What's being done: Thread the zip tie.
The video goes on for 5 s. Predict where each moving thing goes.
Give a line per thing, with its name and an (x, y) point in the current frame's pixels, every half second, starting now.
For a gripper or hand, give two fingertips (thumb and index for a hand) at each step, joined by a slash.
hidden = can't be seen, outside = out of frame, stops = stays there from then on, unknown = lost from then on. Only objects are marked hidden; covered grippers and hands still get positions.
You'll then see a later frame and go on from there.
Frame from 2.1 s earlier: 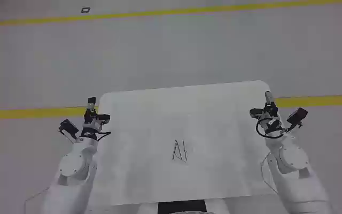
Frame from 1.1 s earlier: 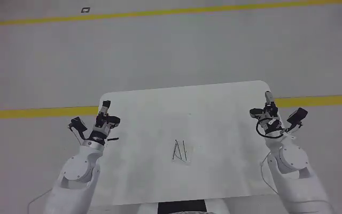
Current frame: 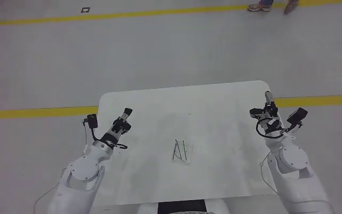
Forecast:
human hand on the left: outside outside outside (98, 13)/(103, 14) (8, 68)/(16, 69) outside outside outside outside outside outside
robot's left gripper: (126, 123)/(130, 110) (138, 131)/(150, 121) (142, 137)/(158, 129) (145, 140)/(166, 134) (145, 140)/(166, 134) (145, 140)/(166, 134) (155, 141)/(180, 140) (158, 141)/(183, 142) (160, 141)/(186, 144) (162, 140)/(189, 147) (162, 140)/(189, 147)

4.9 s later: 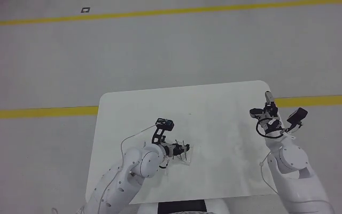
robot's left gripper: (162, 140)/(189, 147) (158, 140)/(185, 143) (158, 140)/(185, 143) (162, 140)/(190, 146) (163, 141)/(190, 147) (164, 142)/(192, 149) (166, 142)/(194, 150) (169, 143)/(196, 148) (176, 143)/(193, 147) (175, 144)/(190, 148) (173, 144)/(189, 148)

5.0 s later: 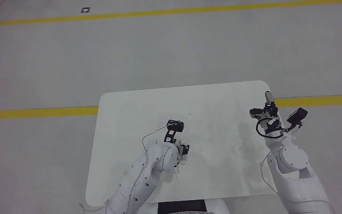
black zip tie: (181, 150) (181, 150) (181, 150) (181, 149) (181, 149) (181, 149) (181, 149) (177, 149) (173, 149) (167, 150) (163, 152)
robot's left gripper: (173, 144)/(189, 148) (175, 144)/(189, 147) (176, 144)/(188, 147) (176, 143)/(186, 146) (177, 144)/(185, 145) (177, 145)/(183, 147) (179, 146)/(183, 147) (180, 146)/(181, 146) (175, 150)/(175, 151) (173, 149)/(173, 149) (165, 150)/(165, 150)

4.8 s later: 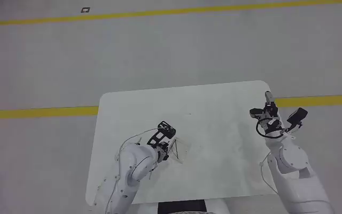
robot's right gripper: (269, 91)/(254, 110) (269, 91)/(254, 110) (269, 91)/(254, 110) (269, 91)/(254, 110) (245, 90)/(237, 108) (230, 96)/(227, 111) (203, 111)/(211, 122) (195, 119)/(206, 127) (191, 125)/(203, 130) (185, 139)/(200, 140) (178, 145)/(194, 145)

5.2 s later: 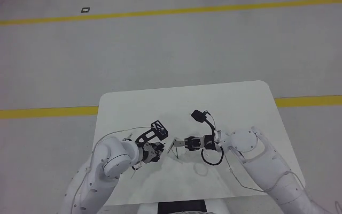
robot's right gripper: (173, 144)/(189, 145) (170, 144)/(185, 146) (167, 144)/(179, 151) (166, 143)/(179, 150) (166, 140)/(179, 148) (165, 142)/(178, 148) (165, 142)/(170, 145) (164, 142)/(168, 144) (164, 142)/(166, 143) stops

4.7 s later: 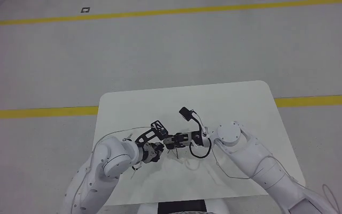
black zip tie: (159, 150) (159, 150) (160, 150) (162, 148) (168, 146) (169, 145) (168, 143) (167, 141) (165, 139) stops
robot's left gripper: (161, 150)/(161, 150) (161, 150)/(161, 150) (161, 150)/(161, 150) (154, 142)/(167, 159) (150, 138)/(169, 163) (147, 139)/(164, 157) (148, 143)/(160, 156) (150, 145)/(151, 143) (150, 145)/(152, 142) (153, 145)/(147, 136) (155, 146)/(149, 136)
robot's right gripper: (163, 142)/(165, 143) (163, 144)/(163, 144) (163, 144)/(163, 144) (166, 142)/(166, 142) (172, 139)/(173, 139) (175, 139)/(175, 139) (175, 137)/(176, 137) (174, 136)/(174, 136) (173, 134)/(173, 134) (171, 134)/(171, 134) (171, 135)/(171, 135)

